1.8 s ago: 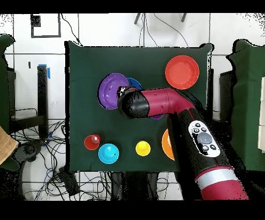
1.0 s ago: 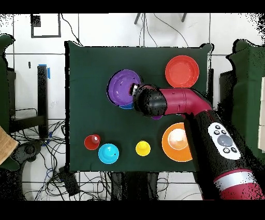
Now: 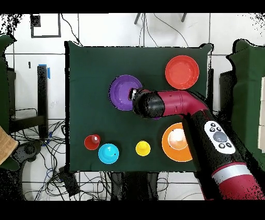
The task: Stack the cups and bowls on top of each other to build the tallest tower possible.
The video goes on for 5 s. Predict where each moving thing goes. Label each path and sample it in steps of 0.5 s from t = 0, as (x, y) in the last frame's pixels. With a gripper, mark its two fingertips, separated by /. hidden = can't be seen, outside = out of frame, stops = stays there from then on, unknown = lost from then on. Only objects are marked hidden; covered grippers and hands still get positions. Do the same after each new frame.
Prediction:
gripper: (135, 91)/(143, 93) (134, 90)/(142, 92) (134, 89)/(142, 91) (134, 89)/(142, 91) (136, 87)/(144, 89) (139, 84)/(148, 85) (140, 83)/(148, 85) (139, 83)/(147, 85) (141, 84)/(148, 85) (143, 84)/(151, 86) (143, 85)/(151, 87)

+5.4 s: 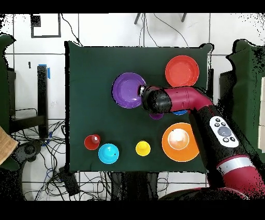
gripper: (143, 87)/(150, 88) (139, 91)/(147, 92) (138, 93)/(146, 94) (138, 94)/(146, 95) (137, 94)/(146, 95) (138, 94)/(147, 95) (139, 94)/(147, 95) (141, 93)/(149, 94) (144, 94)/(152, 96) stops

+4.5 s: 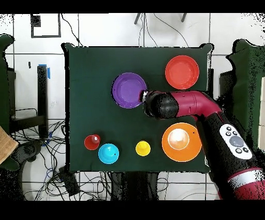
gripper: (144, 93)/(152, 95) (143, 92)/(151, 94) (143, 91)/(151, 93) (144, 91)/(152, 93) (142, 93)/(149, 95) (142, 94)/(149, 96) (142, 95)/(149, 96) (143, 94)/(151, 95) (146, 91)/(154, 92) (146, 89)/(154, 91) (148, 89)/(156, 91)

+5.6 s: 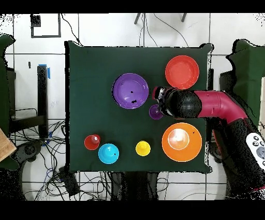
small dark blue bowl: hidden hidden hidden (179, 105) (179, 105) (179, 105) (179, 105) (177, 104) (173, 104) (172, 104) (176, 103)
gripper: (159, 91)/(167, 93) (165, 91)/(173, 93) (163, 95)/(170, 97) (161, 96)/(169, 98) (164, 97)/(172, 99) (166, 97)/(174, 99) (164, 99)/(172, 100) (160, 101)/(168, 102) (158, 103)/(165, 104) stops

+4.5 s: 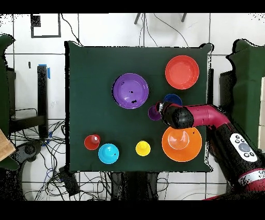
small dark blue bowl: (172, 104) (176, 103) (178, 105) (181, 105) (183, 102) (185, 101) (183, 101) (183, 105) hidden hidden hidden
gripper: (158, 103)/(165, 104) (160, 103)/(167, 104) (164, 99)/(171, 100) (167, 96)/(174, 97) (171, 97)/(173, 97) (174, 96)/(175, 96) (177, 95)/(177, 95) (178, 99)/(178, 99) (177, 104)/(177, 104) (168, 99)/(168, 99) (143, 96)/(143, 96)

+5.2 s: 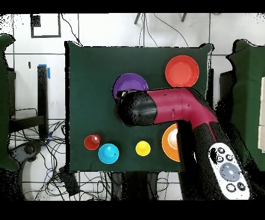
large purple bowl: (130, 91) (130, 91) (130, 91) (130, 91) (130, 91) (131, 94) (134, 97) (131, 93) stops
small dark blue bowl: hidden (125, 99) (125, 101) (128, 103) (131, 103) (136, 103) (137, 104) (137, 101) (138, 97) (138, 97) (135, 99)
gripper: (133, 95)/(133, 95) (118, 92)/(118, 92) (118, 95)/(118, 95) (120, 96)/(120, 96) (122, 97)/(122, 97) (126, 98)/(126, 98) (128, 98)/(128, 98) (129, 93)/(129, 93) (132, 89)/(132, 89) (130, 89)/(130, 89) (127, 92)/(127, 92)

